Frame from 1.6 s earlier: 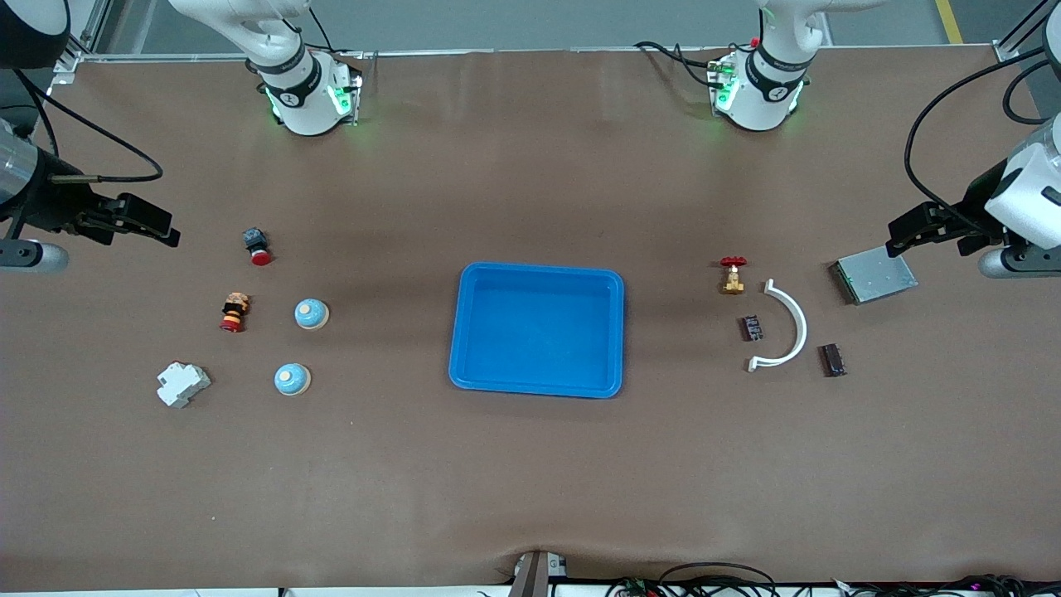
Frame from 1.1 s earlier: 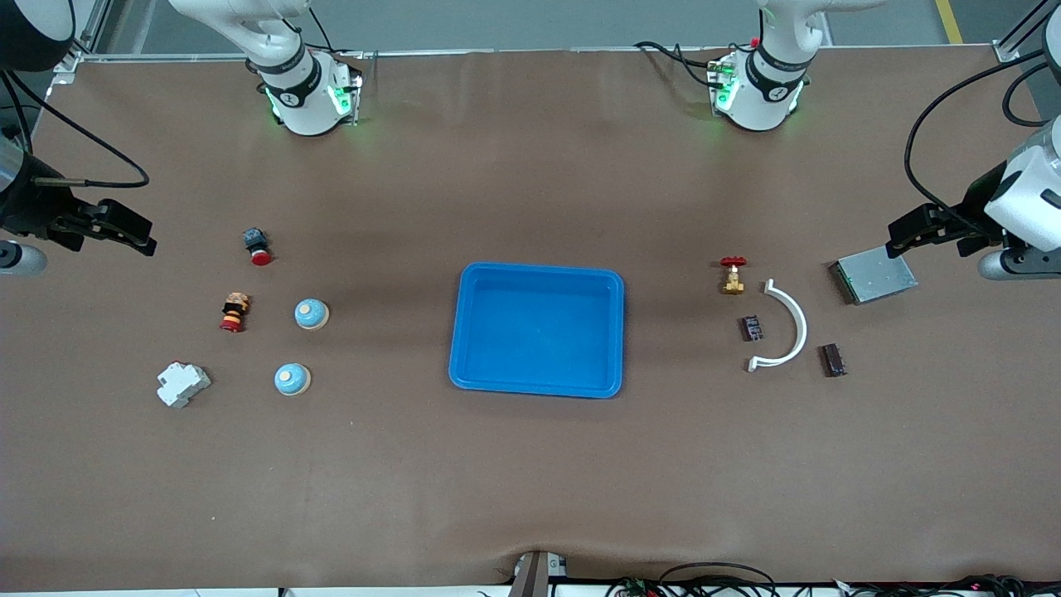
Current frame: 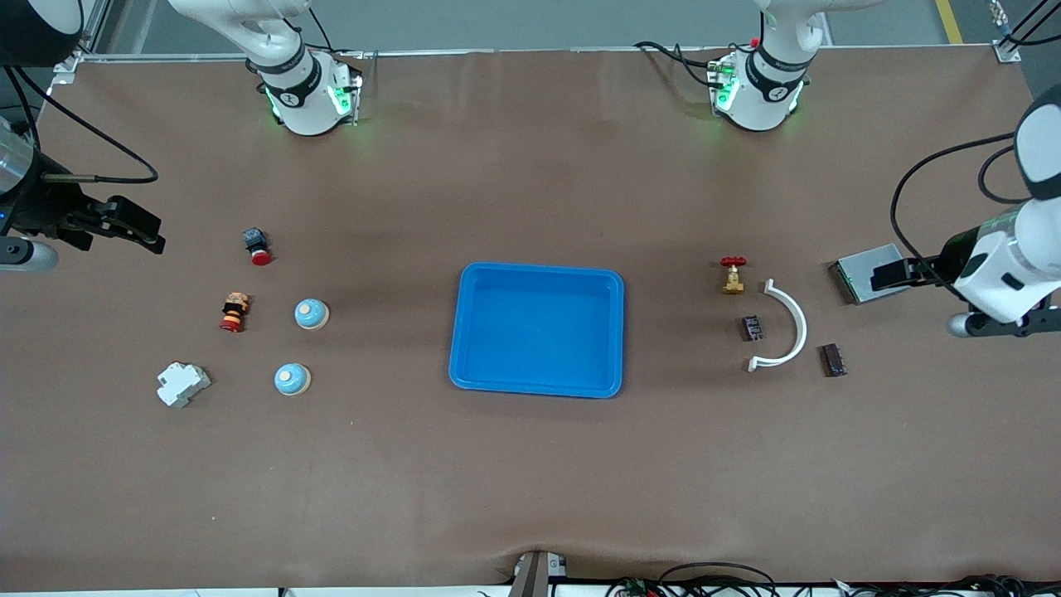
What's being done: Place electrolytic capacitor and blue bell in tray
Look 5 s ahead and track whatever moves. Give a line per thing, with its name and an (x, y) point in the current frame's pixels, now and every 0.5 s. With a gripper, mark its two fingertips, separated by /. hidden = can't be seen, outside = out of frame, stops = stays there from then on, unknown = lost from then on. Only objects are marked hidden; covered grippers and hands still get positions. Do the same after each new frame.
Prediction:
blue bell: (312, 313) (312, 313) (312, 313) (312, 313) (312, 313) (312, 313) (312, 313) (312, 313) (313, 315) (347, 306) (393, 293)
dark electrolytic capacitor: (832, 360) (832, 360) (832, 360) (832, 360) (832, 360) (832, 360) (832, 360) (827, 361) (835, 363) (783, 349) (707, 329)
robot's left gripper: (874, 286)/(931, 281) (862, 317)/(916, 311) (865, 351)/(917, 344) (838, 374)/(882, 361) (818, 376)/(859, 362) (809, 373)/(849, 360) (809, 371)/(846, 359) (819, 368)/(833, 363) (827, 371)/(842, 366) (839, 355)/(856, 347) (713, 335)/(728, 324)
robot's right gripper: (94, 245)/(161, 247) (99, 245)/(164, 248) (157, 276)/(211, 280) (207, 293)/(255, 297) (249, 303)/(293, 306) (275, 313)/(317, 315) (283, 316)/(323, 319) (292, 314)/(331, 316) (294, 315)/(329, 318) (316, 306)/(345, 310) (377, 290)/(407, 299)

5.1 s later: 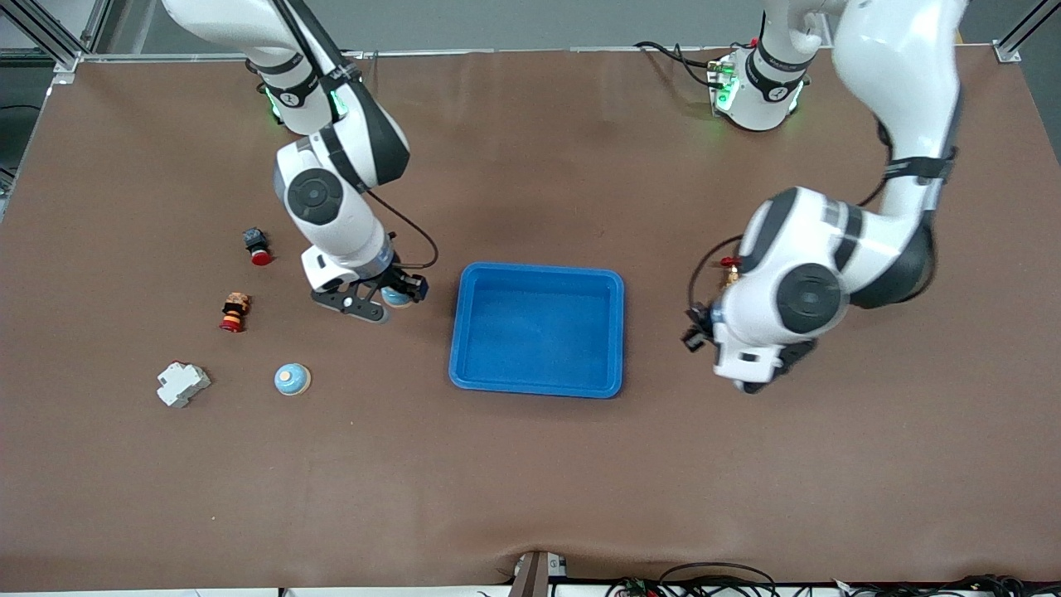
blue bell: (398, 292) (430, 298) (462, 304) (494, 310) (500, 309) (505, 307) (506, 307) hidden (506, 307) stops
dark electrolytic capacitor: (698, 327) (658, 329) (618, 332) (579, 335) hidden hidden hidden (587, 310) stops
robot's left gripper: (698, 331)/(713, 319) (625, 340)/(638, 328) (593, 339)/(604, 326) (580, 334)/(590, 321) (579, 322)/(589, 310) (578, 326)/(594, 307) (584, 326)/(615, 295) (629, 329)/(671, 304) (700, 339)/(749, 324) (735, 351)/(782, 343) (730, 341)/(775, 335)
robot's right gripper: (384, 288)/(414, 297) (444, 287)/(473, 299) (466, 294)/(493, 308) (478, 300)/(504, 314) (484, 302)/(510, 316) (490, 302)/(516, 316) (485, 303)/(522, 321) (466, 312)/(506, 333) (398, 335)/(445, 350) (329, 355)/(379, 362) (297, 372)/(345, 373)

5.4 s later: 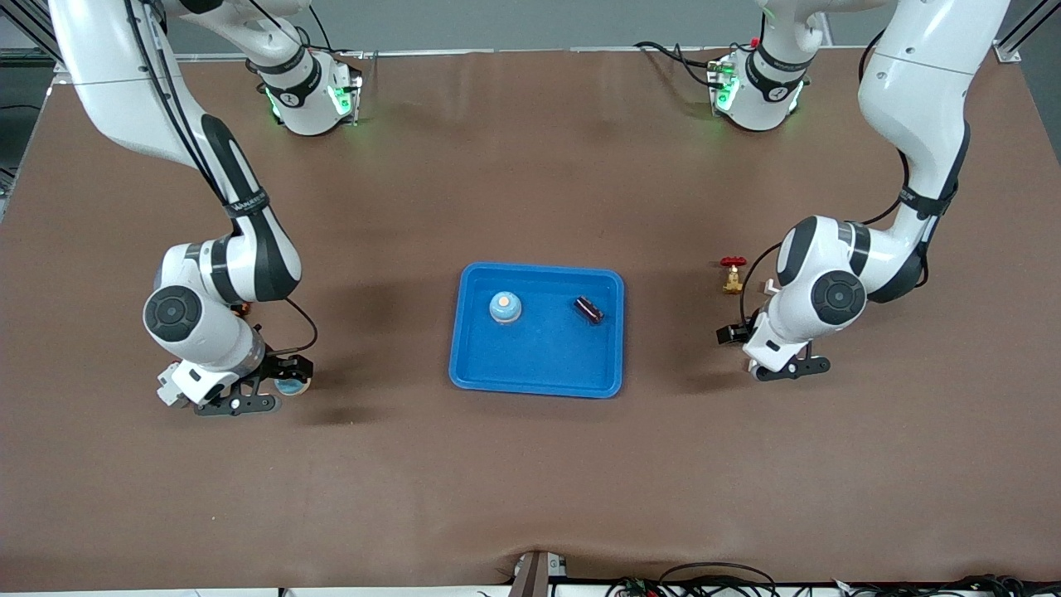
blue bell: (292, 380) (292, 380) (292, 380) (292, 380) (294, 379) (318, 372) (387, 353) (452, 340) (489, 339) (496, 342) (497, 346)
dark electrolytic capacitor: (751, 328) (751, 328) (751, 328) (751, 328) (751, 328) (755, 332) (752, 341) (710, 350) (652, 359) (613, 371) (596, 371)
robot's left gripper: (727, 339)/(769, 332) (734, 340)/(775, 329) (729, 333)/(769, 321) (729, 331)/(767, 319) (740, 326)/(754, 321) (745, 329)/(760, 324) (751, 335)/(768, 329) (714, 341)/(729, 330) (644, 355)/(656, 342) (610, 371)/(621, 358) (593, 373)/(604, 360)
robot's right gripper: (255, 382)/(302, 378) (253, 382)/(298, 377) (260, 380)/(304, 375) (263, 377)/(307, 374) (275, 378)/(304, 375) (299, 368)/(328, 367) (371, 347)/(400, 353) (447, 324)/(474, 335) (478, 326)/(504, 339) (482, 333)/(506, 348) (481, 337)/(505, 352)

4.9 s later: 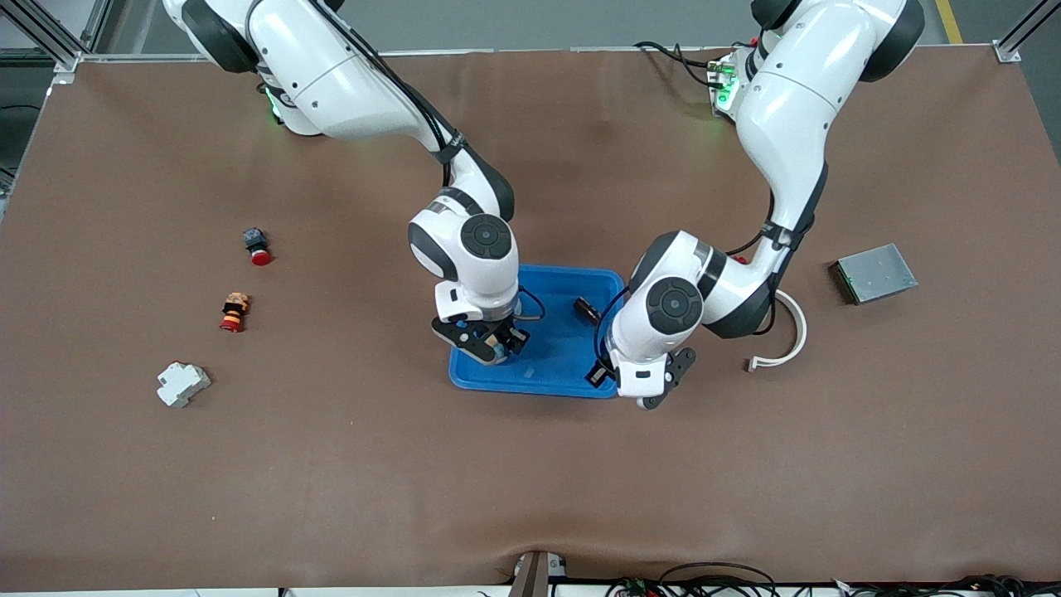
dark electrolytic capacitor: (600, 371) (575, 366) (574, 365) (577, 366) (581, 366) (585, 366) stops
robot's left gripper: (597, 372)/(608, 359) (573, 368)/(584, 356) (572, 366)/(583, 354) (575, 366)/(585, 354) (577, 368)/(589, 354) (570, 379)/(599, 348) (606, 362)/(641, 330) (688, 341)/(732, 310) (799, 320)/(853, 303) (880, 309)/(939, 304) (887, 291)/(950, 287)
robot's right gripper: (482, 336)/(506, 351) (476, 340)/(500, 355) (478, 344)/(502, 359) (484, 343)/(508, 358) (486, 343)/(509, 358) (482, 337)/(517, 359) (475, 336)/(513, 358) (418, 355)/(464, 370) (340, 364)/(392, 378) (183, 371)/(242, 375) (94, 331)/(155, 335)

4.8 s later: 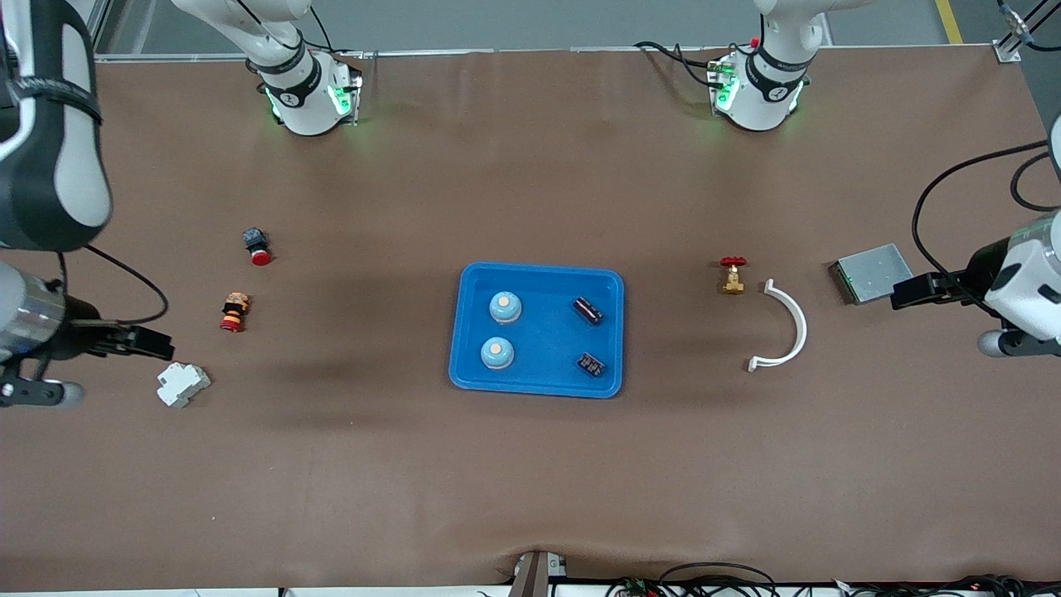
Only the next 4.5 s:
robot's left gripper: (895, 304)/(957, 299) (887, 268)/(953, 266) (877, 262)/(947, 262) (889, 255)/(959, 254) (887, 252)/(957, 251) (889, 251)/(959, 250) (891, 251)/(961, 250) (898, 252)/(969, 250) (907, 242)/(981, 241) (909, 235)/(978, 230)
robot's right gripper: (112, 351)/(171, 355) (118, 310)/(178, 320) (145, 299)/(206, 311) (78, 284)/(144, 292) (26, 271)/(97, 275) (16, 262)/(86, 268) (23, 261)/(86, 268) (29, 262)/(92, 269) (40, 263)/(102, 269) (40, 263)/(102, 269)

